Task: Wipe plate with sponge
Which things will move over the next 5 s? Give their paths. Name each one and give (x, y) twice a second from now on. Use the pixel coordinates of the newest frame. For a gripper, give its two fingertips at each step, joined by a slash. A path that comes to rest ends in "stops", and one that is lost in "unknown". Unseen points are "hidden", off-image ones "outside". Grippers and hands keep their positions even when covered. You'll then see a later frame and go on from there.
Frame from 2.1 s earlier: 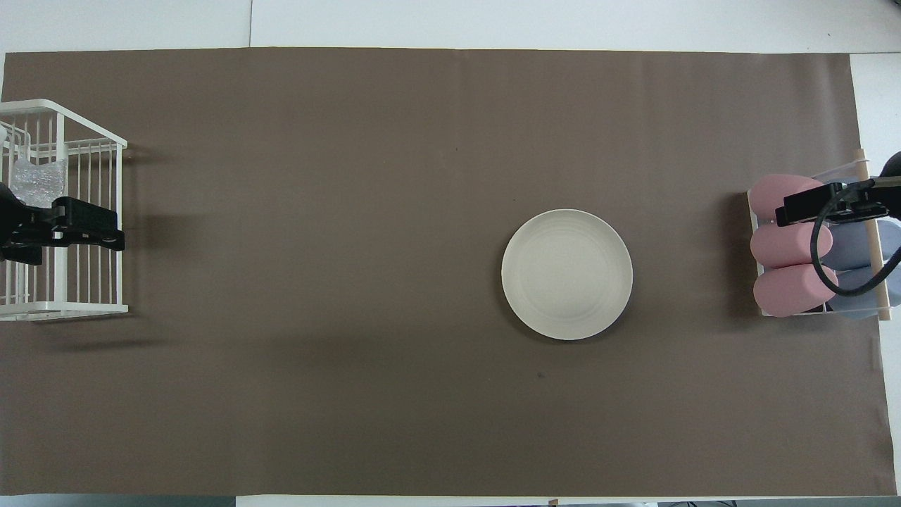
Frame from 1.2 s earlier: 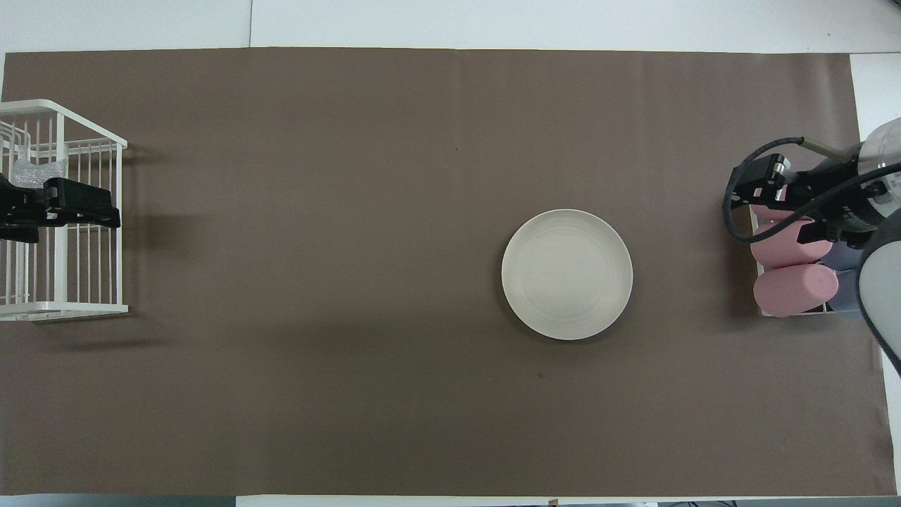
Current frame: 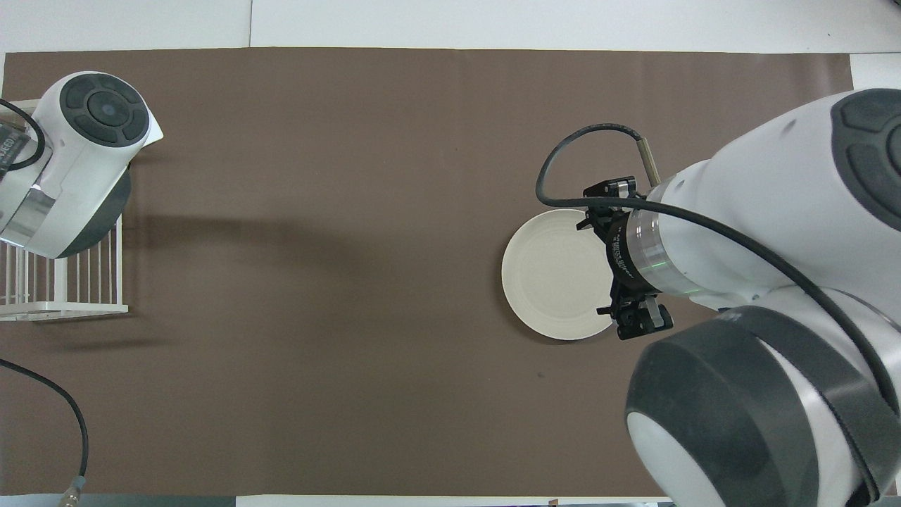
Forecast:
silver mesh sponge: hidden hidden hidden hidden hidden (144, 224) (210, 229) (252, 239) (290, 244) (328, 256) (342, 272)
robot's left gripper: (86, 175)/(8, 154) (78, 180)/(3, 158) (56, 182)/(20, 174) (31, 172)/(25, 171) (63, 193)/(57, 192) (140, 205)/(136, 207) (201, 209)/(199, 211) (233, 221)/(233, 224) (275, 219)/(277, 221) (311, 238)/(311, 240) (329, 254)/(330, 256)
robot's right gripper: (605, 303)/(586, 227) (562, 312)/(544, 237) (563, 311)/(545, 235) (560, 294)/(547, 217) (521, 278)/(502, 203) (489, 274)/(474, 201) (431, 308)/(415, 236) (406, 311)/(392, 239) (398, 305)/(384, 233) (392, 295)/(378, 223) (379, 282)/(365, 211)

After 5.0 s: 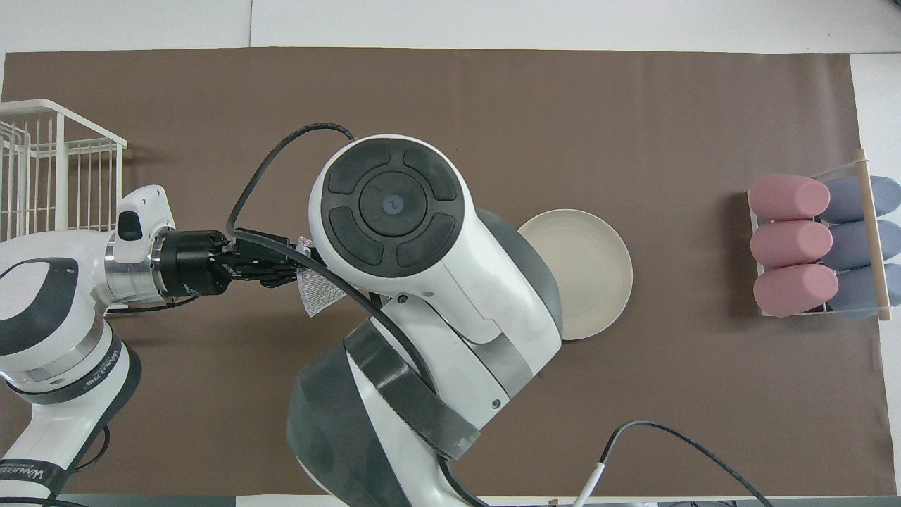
silver mesh sponge: (342, 272) hidden hidden hidden (369, 275) (472, 266) (533, 283) (547, 285) (583, 277) (539, 289) (543, 288)
robot's left gripper: (329, 254)/(330, 256) (329, 256)/(330, 258) (330, 259)/(331, 260) (328, 257)/(331, 263) (311, 253)/(323, 277) (279, 250)/(278, 272) (241, 244)/(209, 262) (198, 247)/(145, 257) (178, 245)/(119, 254) (163, 246)/(99, 252) (166, 246)/(102, 252)
robot's right gripper: (379, 282)/(365, 210) (373, 304)/(358, 236) (366, 280)/(361, 257) (364, 269)/(362, 262) (381, 267)/(380, 260) (495, 254)/(492, 249) (542, 271)/(540, 266) (549, 281)/(547, 276) (601, 265)/(598, 261) (543, 281)/(540, 277) (556, 275)/(554, 270)

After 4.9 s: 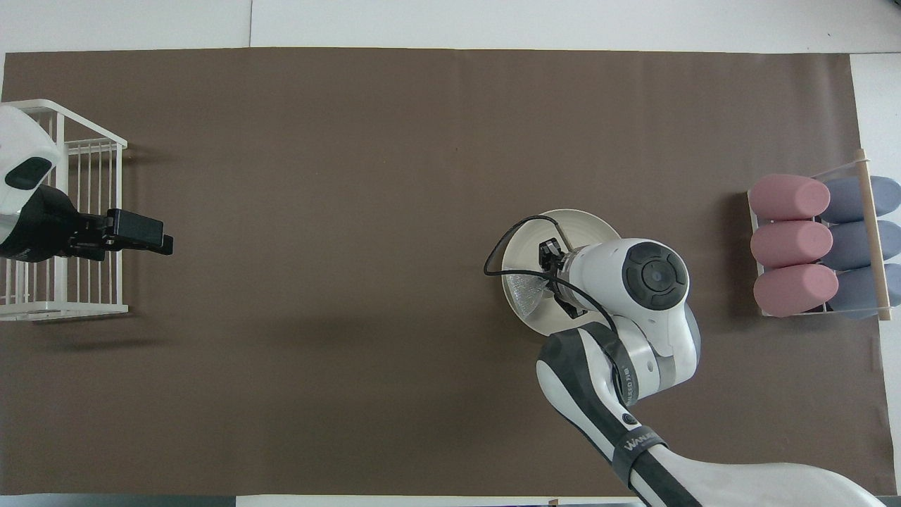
silver mesh sponge: (531, 292) (601, 270) (545, 288) (515, 294) (513, 282) (520, 275) (486, 293) (427, 304) (421, 300) stops
round white plate: (566, 273) (586, 272) (582, 272) (578, 275) stops
robot's left gripper: (165, 246)/(101, 252) (166, 246)/(102, 253) (169, 245)/(105, 251) (181, 247)/(116, 252) (193, 246)/(134, 254) (246, 242)/(212, 265) (315, 242)/(300, 268) (386, 274)/(372, 290) (404, 282)/(391, 293) (403, 289)/(403, 290) (403, 289)/(402, 290)
robot's right gripper: (547, 279)/(544, 274) (613, 255)/(610, 251) (568, 270)/(565, 265) (529, 280)/(527, 275) (526, 261)/(523, 255) (545, 263)/(543, 256) (507, 290)/(506, 282) (449, 302)/(448, 295) (443, 297)/(442, 289) stops

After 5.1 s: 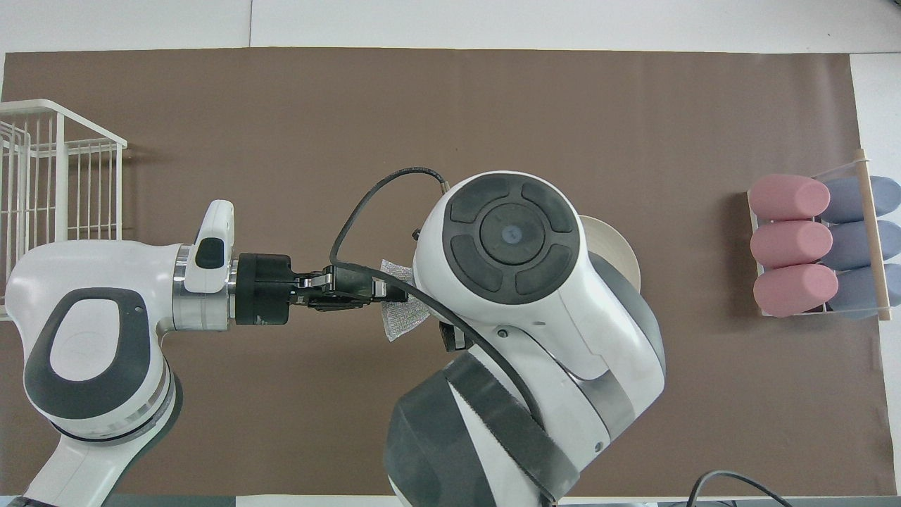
silver mesh sponge: (421, 299) (405, 299) (358, 307) (294, 324) hidden hidden (20, 211) hidden hidden hidden hidden
robot's left gripper: (402, 289)/(401, 289) (390, 288)/(389, 289) (338, 293)/(336, 294) (304, 315)/(301, 316) (226, 313)/(223, 314) (136, 291)/(132, 291) (70, 236)/(66, 236) (21, 186)/(18, 185) (40, 176)/(37, 175) (55, 177)/(30, 172) (84, 181)/(15, 167)
robot's right gripper: (445, 303)/(442, 276) (515, 297)/(487, 228) (664, 267)/(603, 218) (753, 271)/(680, 240) (829, 248)/(754, 250) (879, 238)/(802, 246) stops

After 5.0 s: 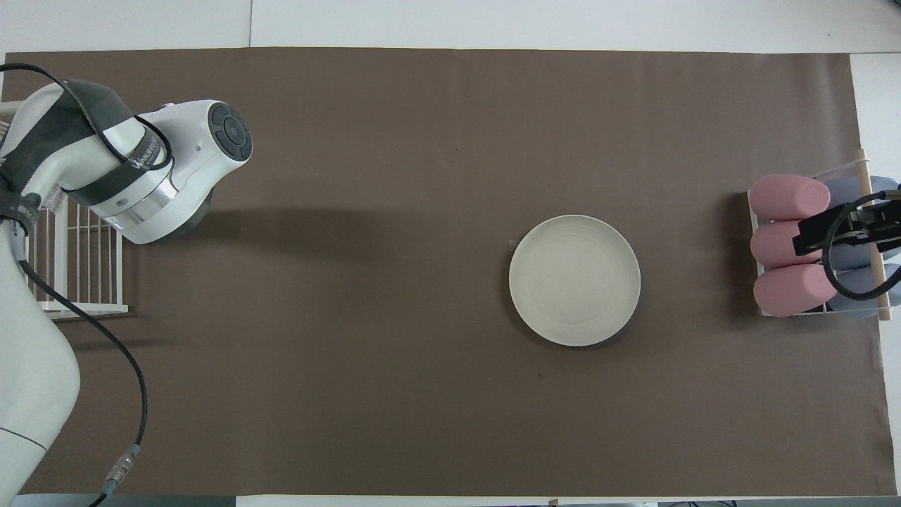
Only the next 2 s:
robot's left gripper: (84, 181)/(15, 167) (100, 159)/(19, 160) (83, 169)/outside (105, 223)/(24, 241) (121, 237)/(43, 254)

